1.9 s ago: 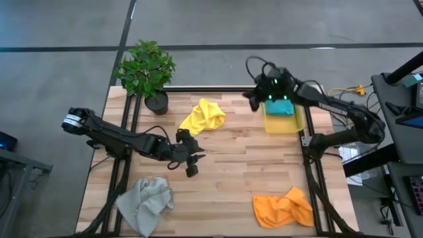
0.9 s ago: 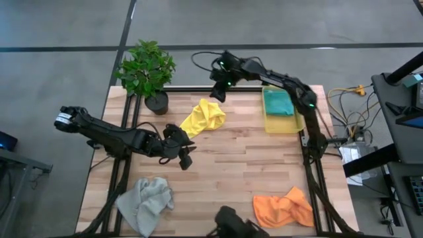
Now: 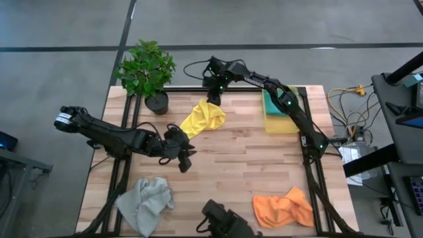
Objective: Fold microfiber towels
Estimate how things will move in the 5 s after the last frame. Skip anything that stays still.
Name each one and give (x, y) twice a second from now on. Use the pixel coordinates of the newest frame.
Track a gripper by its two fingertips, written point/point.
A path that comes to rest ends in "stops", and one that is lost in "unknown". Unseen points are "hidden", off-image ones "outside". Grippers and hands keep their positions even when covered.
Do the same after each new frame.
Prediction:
yellow microfiber towel: (204, 117) (204, 117) (204, 118) (204, 118) (204, 119) (205, 121) (206, 131) (210, 137) (211, 136) stops
robot's left gripper: (195, 148)/(196, 151) (195, 149)/(196, 153) (195, 150)/(197, 153) (196, 151)/(197, 155) (196, 153)/(197, 156) (195, 151)/(197, 154) (195, 151)/(196, 155) (193, 152)/(194, 156) (203, 150)/(203, 153) (206, 141)/(207, 145) (203, 132)/(205, 135)
robot's right gripper: (207, 102)/(208, 98) (205, 102)/(205, 98) (205, 105)/(206, 101) (207, 105)/(207, 105) (210, 106)/(210, 106) (223, 120)/(223, 120) (224, 146)/(224, 146) (225, 155)/(225, 154) (222, 146)/(222, 146) (217, 136)/(217, 136) (213, 129)/(213, 129)

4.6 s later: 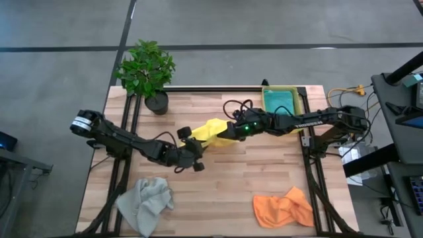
yellow microfiber towel: (211, 134) (212, 134) (211, 138) (212, 139) (212, 141) (212, 142) (212, 143) (212, 143) (213, 143) (215, 144) (217, 147)
robot's left gripper: (207, 140)/(208, 144) (202, 129)/(204, 132) (200, 126)/(202, 128) (206, 133)/(206, 133) (208, 144)/(208, 144) (209, 145)/(209, 145) (209, 143)/(209, 143) (209, 142)/(209, 142) (209, 142)/(209, 142) (208, 138)/(208, 140) (208, 144)/(209, 148)
robot's right gripper: (217, 135)/(217, 135) (213, 130)/(213, 130) (213, 135)/(213, 135) (214, 138)/(214, 138) (218, 140)/(218, 139) (221, 151)/(220, 145) (223, 140)/(225, 135) (220, 144)/(221, 138) (220, 142)/(220, 142) (224, 139)/(224, 139) (225, 143)/(225, 143)

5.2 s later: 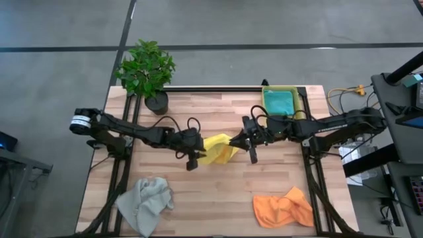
yellow microfiber towel: (217, 149) (217, 149) (219, 147) (217, 138) (232, 139) (246, 139) (260, 140) (247, 136) (233, 131) (229, 129) (228, 128)
robot's left gripper: (206, 151)/(206, 155) (201, 155)/(201, 157) (196, 150)/(196, 150) (187, 128)/(187, 128) (182, 118)/(182, 118) (175, 111)/(175, 111) (186, 123)/(186, 123) (207, 133)/(207, 134) (209, 130)/(210, 141) (210, 125)/(214, 135) (210, 128)/(212, 133)
robot's right gripper: (227, 143)/(227, 143) (227, 140)/(227, 140) (230, 132)/(230, 132) (240, 122)/(240, 122) (244, 120)/(244, 120) (250, 119)/(250, 119) (244, 120)/(244, 120) (231, 120)/(231, 120) (229, 106)/(229, 106) (231, 101)/(231, 101) (231, 102)/(231, 102)

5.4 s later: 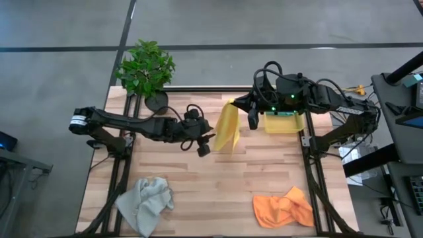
yellow microfiber towel: (227, 128) (227, 128) (219, 133) (210, 152) (206, 177) (212, 195) (216, 190) (217, 182) (220, 173) (223, 161) (222, 159)
robot's left gripper: (213, 128)/(215, 133) (209, 128)/(209, 128) (191, 124)/(191, 124) (174, 143)/(174, 143) (163, 185)/(163, 185) (169, 181)/(169, 181) (183, 158)/(183, 158) (192, 150)/(192, 150) (193, 134)/(193, 134) (191, 124)/(191, 124) (195, 117)/(195, 117)
robot's right gripper: (231, 102)/(231, 102) (231, 103)/(231, 103) (232, 116)/(233, 116) (235, 139)/(235, 139) (246, 177)/(246, 177) (246, 176)/(246, 176) (245, 160)/(245, 160) (245, 147)/(245, 147) (244, 133)/(244, 133) (245, 123)/(245, 123) (245, 122)/(245, 122)

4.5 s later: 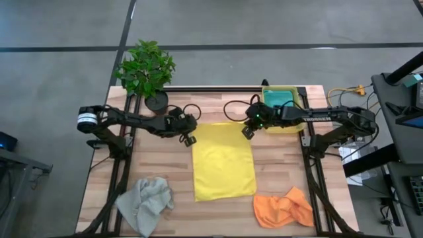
robot's left gripper: (191, 124)/(191, 124) (195, 117)/(195, 117) (195, 115)/(196, 118) (186, 110)/(189, 115) (186, 141)/(186, 145) (186, 181)/(185, 187) (194, 185)/(194, 191) (193, 187)/(193, 193) (190, 188)/(190, 194) (189, 188)/(189, 188) (184, 186)/(184, 186)
robot's right gripper: (245, 123)/(245, 123) (245, 122)/(245, 122) (244, 124)/(246, 122) (245, 130)/(246, 128) (247, 162)/(247, 159) (252, 189)/(250, 184) (252, 192)/(249, 185) (250, 192)/(247, 186) (249, 192)/(247, 187) (250, 190)/(250, 189) (248, 194)/(248, 194)

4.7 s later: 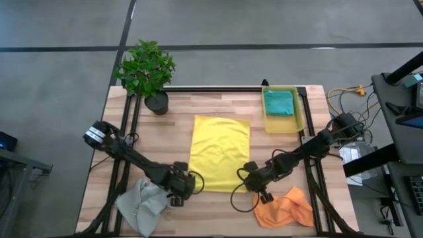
yellow microfiber towel: (220, 155) (221, 158) (221, 156) (221, 152) (221, 148) (221, 145) (221, 143) stops
robot's left gripper: (187, 186)/(187, 186) (184, 188)/(184, 188) (189, 174)/(189, 174) (192, 161)/(192, 161) (191, 147)/(191, 147) (196, 129)/(196, 129) (198, 121)/(198, 121) (197, 120)/(197, 121) (190, 109)/(194, 117) (194, 126)/(197, 134) (186, 136)/(189, 143)
robot's right gripper: (249, 191)/(248, 191) (248, 193)/(248, 193) (247, 185)/(247, 185) (249, 169)/(249, 169) (249, 154)/(249, 154) (252, 140)/(252, 140) (254, 133)/(254, 133) (254, 133)/(254, 133) (253, 132)/(255, 129) (239, 144)/(240, 143) (227, 158)/(228, 157)

